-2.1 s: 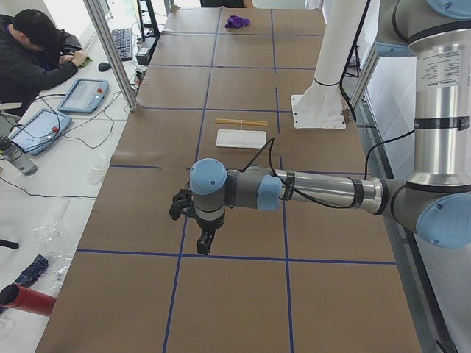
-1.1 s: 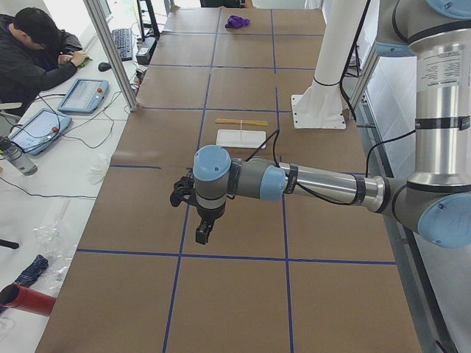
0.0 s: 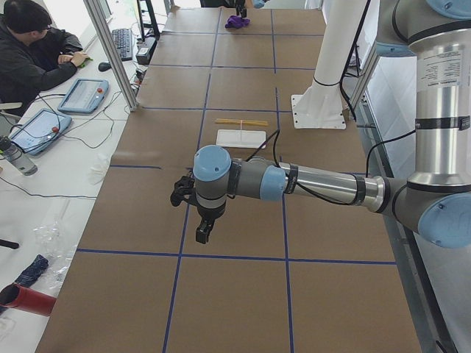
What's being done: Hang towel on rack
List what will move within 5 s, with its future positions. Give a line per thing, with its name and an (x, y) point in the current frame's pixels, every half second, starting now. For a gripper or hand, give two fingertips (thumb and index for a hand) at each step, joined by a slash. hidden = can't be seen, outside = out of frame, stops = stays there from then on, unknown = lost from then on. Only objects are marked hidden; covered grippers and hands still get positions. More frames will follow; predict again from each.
purple towel: (237, 22) (237, 22) (237, 22) (237, 22) (237, 22) (237, 22) (237, 22) (236, 23) (234, 24) (225, 27) (224, 39)
robot's left gripper: (205, 239)/(217, 215) (205, 239)/(217, 215) (205, 239)/(217, 215) (205, 239)/(216, 215) (205, 239)/(217, 215) (205, 239)/(216, 215) (205, 239)/(216, 215) (204, 238)/(215, 214) (202, 236)/(214, 212) (179, 213)/(195, 192) (158, 185)/(175, 166)
robot's right gripper: (246, 25)/(241, 19) (242, 24)/(240, 21) (240, 23)/(240, 22) (243, 24)/(240, 22) (245, 25)/(242, 22) (246, 26)/(243, 23) (247, 26)/(244, 23) (246, 26)/(245, 25) (241, 24)/(241, 24) (226, 19)/(225, 19) (211, 31)/(210, 31)

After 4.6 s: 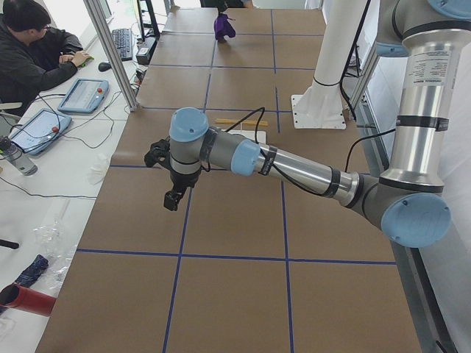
purple towel: (223, 28) (225, 41) (226, 55) (228, 68) (229, 72) (230, 75) (230, 77) (230, 77) (230, 81) (232, 90) (234, 99)
person's left hand: (68, 55)/(73, 59) (68, 55)/(73, 59) (68, 55)/(73, 58) (68, 55)/(74, 58) (63, 54)/(68, 58) (58, 52)/(62, 58) (53, 53)/(56, 60) (47, 57)/(52, 65) (45, 61)/(51, 68) (48, 63)/(52, 70) (50, 66)/(54, 71)
person's right hand: (83, 52)/(91, 56) (83, 52)/(91, 56) (83, 51)/(91, 55) (83, 51)/(91, 55) (83, 51)/(91, 55) (83, 52)/(91, 55) (72, 57)/(80, 60) (47, 68)/(55, 72) (35, 76)/(43, 80) (38, 81)/(44, 82) (40, 87)/(45, 85)
robot's left gripper: (172, 206)/(189, 186) (160, 179)/(176, 159) (183, 146)/(189, 125) (203, 109)/(197, 91) (218, 94)/(209, 79) (227, 89)/(218, 79) (231, 86)/(222, 76) (233, 83)/(225, 75) (231, 80)/(229, 77) stops
robot's right gripper: (221, 20)/(221, 20) (210, 35)/(209, 35) (214, 49)/(213, 49) (225, 57)/(225, 57) (232, 62)/(231, 62) (232, 60)/(232, 60) (232, 60)/(232, 60) (232, 59)/(232, 59) (232, 58)/(232, 58) (232, 58)/(231, 58) (237, 61)/(230, 59)

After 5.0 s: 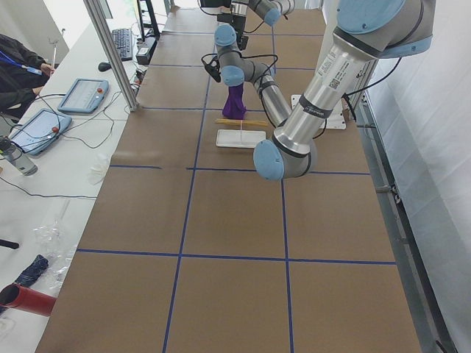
purple towel: (234, 99) hidden hidden hidden hidden hidden (227, 132) stops
person's left hand: (50, 66)/(54, 71) (50, 67)/(54, 71) (49, 67)/(54, 71) (49, 67)/(54, 71) (49, 67)/(53, 71) (49, 67)/(53, 71) (49, 67)/(54, 70) (50, 66)/(56, 69) (54, 61)/(59, 64) (57, 55)/(62, 59) (61, 49)/(66, 53)
robot's left gripper: (232, 79)/(232, 79) (232, 92)/(232, 91) (227, 119)/(227, 118) (222, 142)/(222, 141) (222, 153)/(220, 145) (211, 182)/(216, 164) (197, 233)/(209, 213) (205, 257)/(215, 233) (209, 258)/(218, 232) (208, 255)/(215, 230) (206, 249)/(214, 224)
robot's right gripper: (237, 61)/(230, 59) (232, 57)/(223, 52) (221, 50)/(212, 43) (221, 39)/(212, 33) (223, 33)/(214, 28) (229, 20)/(224, 14) (239, 13)/(237, 7) (240, 5)/outside stops

